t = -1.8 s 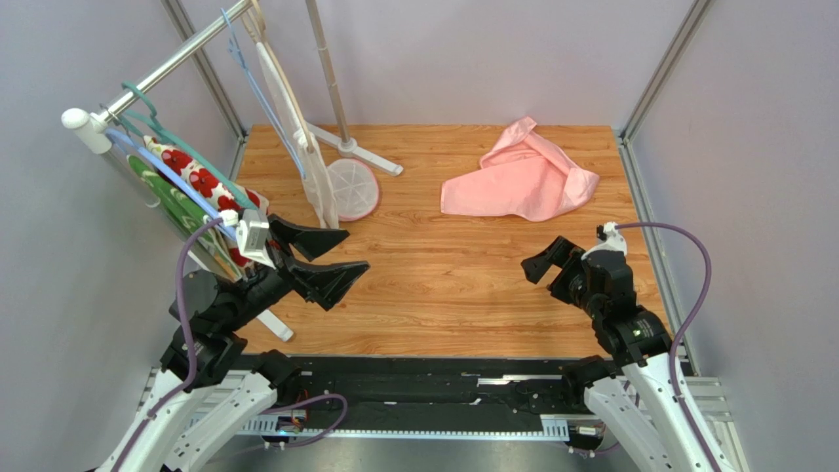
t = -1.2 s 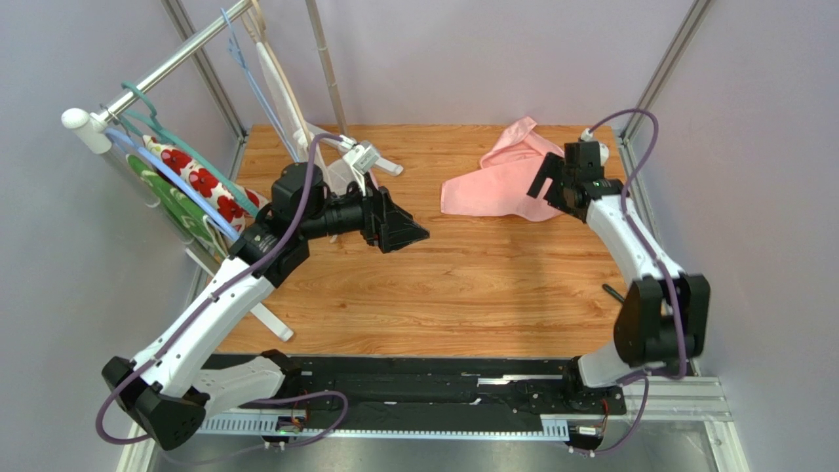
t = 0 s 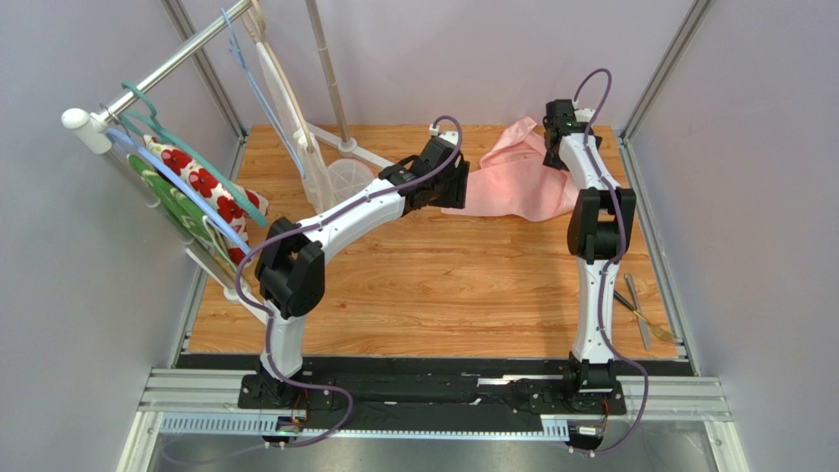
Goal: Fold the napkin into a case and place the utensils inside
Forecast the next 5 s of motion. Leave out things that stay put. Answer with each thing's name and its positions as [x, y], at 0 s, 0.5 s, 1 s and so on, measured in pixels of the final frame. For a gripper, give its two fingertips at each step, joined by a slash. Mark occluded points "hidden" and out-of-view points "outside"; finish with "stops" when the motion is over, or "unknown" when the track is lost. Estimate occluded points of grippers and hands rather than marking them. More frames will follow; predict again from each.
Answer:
pink satin napkin: [522, 178] [522, 178] [522, 178] [523, 179] [524, 185] [523, 200] [515, 210] [516, 216] [505, 272] [500, 294] [497, 256]
robot's left gripper: [444, 198]/[464, 200] [432, 202]/[454, 202] [435, 207]/[462, 208] [435, 210]/[456, 210] [438, 203]/[438, 203] [446, 168]/[446, 168] [435, 218]/[435, 218] [426, 160]/[426, 160] [351, 175]/[351, 175] [425, 154]/[425, 154] [430, 149]/[430, 149]
robot's right gripper: [564, 169]/[589, 176] [566, 174]/[584, 178] [571, 177]/[579, 178] [573, 179]/[575, 179] [581, 169]/[581, 169] [586, 182]/[586, 182] [578, 238]/[578, 238] [645, 182]/[645, 183] [738, 240]/[738, 240] [634, 192]/[634, 192] [584, 163]/[584, 163]

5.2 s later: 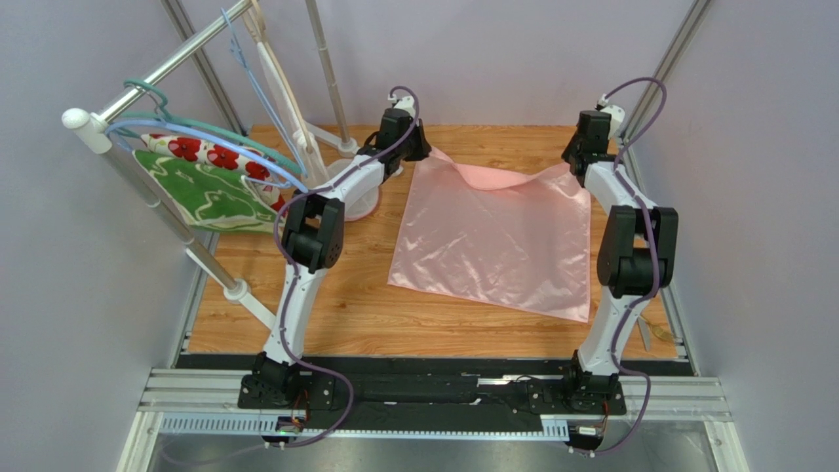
pink satin napkin: [496, 237] [496, 235] [496, 235] [494, 246] [489, 279] [488, 282] [488, 282] [491, 277] [495, 269] stops
robot's left gripper: [430, 147]/[430, 147] [415, 131]/[438, 131] [460, 202]/[468, 204] [439, 248]/[442, 249] [425, 298]/[429, 299] [458, 258]/[460, 258] [452, 272]/[452, 272] [456, 272]/[456, 272] [455, 273]/[455, 273] [449, 228]/[449, 228] [423, 235]/[423, 235]
robot's right gripper: [578, 154]/[579, 154] [575, 145]/[600, 157] [526, 196]/[548, 205] [509, 240]/[529, 245] [510, 273]/[535, 277] [492, 219]/[516, 220] [482, 229]/[505, 229] [478, 220]/[502, 220] [489, 148]/[514, 151] [491, 209]/[514, 212] [496, 246]/[519, 249]

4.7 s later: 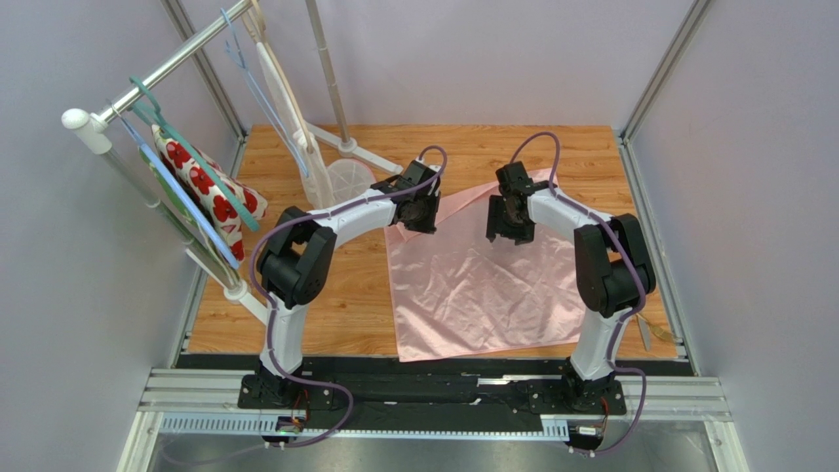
pink satin napkin: [493, 269] [489, 267] [489, 263] [489, 262] [490, 257] [491, 254] [493, 253] [493, 240] [488, 222] stops
robot's left gripper: [433, 232]/[433, 232] [419, 221]/[419, 221] [399, 162]/[402, 163] [424, 227]/[425, 228] [442, 202]/[443, 202] [442, 183]/[446, 182] [440, 227]/[440, 227] [440, 216]/[441, 216] [429, 188]/[436, 187] [437, 234]/[447, 234] [423, 251]/[431, 252]
robot's right gripper: [494, 239]/[517, 242] [498, 246]/[520, 250] [503, 247]/[526, 251] [512, 236]/[538, 242] [517, 236]/[544, 244] [518, 209]/[544, 220] [531, 228]/[556, 239] [528, 238]/[551, 248] [524, 215]/[551, 225] [581, 284]/[602, 302] [575, 299]/[589, 313]

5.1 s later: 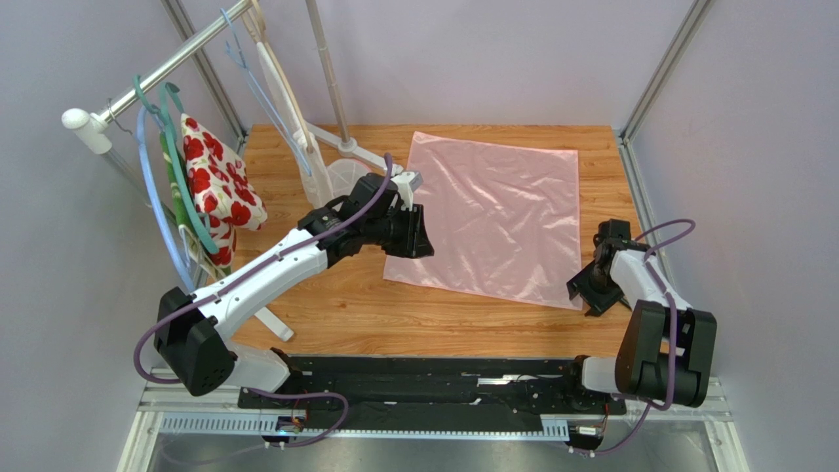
pink satin napkin: [488, 220] [488, 218] [488, 218] [488, 218] [488, 218] [488, 218] [488, 216] [495, 211] [500, 222] [496, 253] [491, 248]
robot's left gripper: [424, 251]/[433, 252] [425, 251]/[433, 252] [416, 251]/[429, 253] [379, 263]/[401, 265] [377, 269]/[392, 267] [379, 275]/[394, 272] [388, 271]/[388, 271] [401, 208]/[401, 208] [354, 143]/[354, 143] [383, 142]/[383, 142] [416, 151]/[416, 151]
robot's right gripper: [573, 299]/[587, 313] [575, 298]/[585, 309] [575, 300]/[575, 300] [576, 290]/[576, 290] [573, 287]/[574, 287] [573, 287]/[573, 287] [573, 286]/[573, 286] [592, 245]/[592, 245] [688, 218]/[688, 218] [653, 198]/[653, 199] [597, 178]/[597, 178]

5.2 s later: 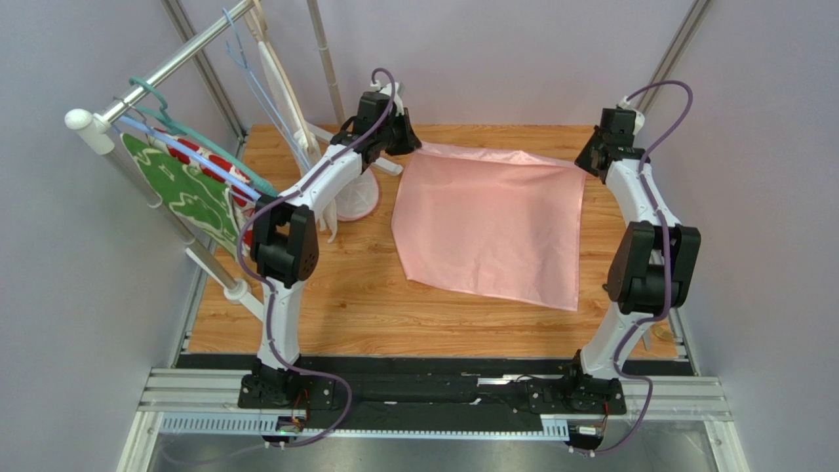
pink satin napkin: [490, 223] [490, 216] [495, 140] [498, 205] [500, 240] [505, 225] [505, 219] [506, 234] [505, 241] stops
robot's left gripper: [419, 144]/[419, 144] [421, 142]/[421, 142] [361, 74]/[361, 74] [353, 94]/[353, 94] [424, 115]/[424, 115] [435, 141]/[435, 141] [429, 155]/[429, 155] [418, 189]/[418, 189] [415, 223]/[415, 223] [417, 237]/[417, 237] [416, 248]/[416, 248]
robot's right gripper: [586, 165]/[587, 165] [587, 165]/[587, 165] [674, 138]/[675, 138] [697, 167]/[697, 168] [634, 166]/[635, 166] [602, 168]/[602, 168] [600, 183]/[600, 183] [606, 221]/[606, 221] [601, 250]/[602, 250] [600, 267]/[600, 267] [597, 275]/[597, 276]

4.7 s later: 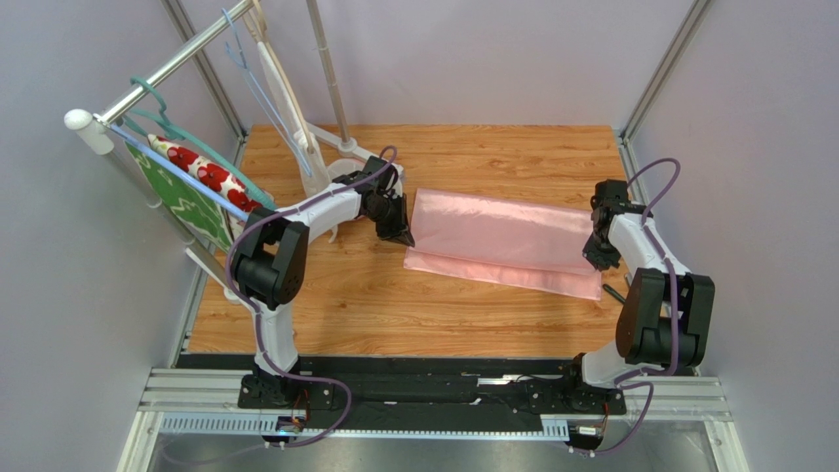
robot's left gripper: [414, 245]/[414, 245] [417, 256]/[417, 256] [412, 258]/[412, 258] [410, 259]/[410, 259] [408, 263]/[408, 263] [407, 259]/[407, 259] [405, 265]/[405, 265] [405, 273]/[405, 273] [404, 269]/[404, 269] [403, 283]/[403, 283] [397, 277]/[406, 277]
robot's right gripper: [600, 268]/[600, 268] [593, 281]/[593, 281] [596, 276]/[596, 276] [595, 280]/[595, 280] [592, 289]/[592, 289] [591, 289]/[591, 289] [591, 289]/[591, 289] [591, 289]/[591, 289] [591, 289]/[591, 289] [591, 289]/[591, 289] [584, 283]/[594, 288]

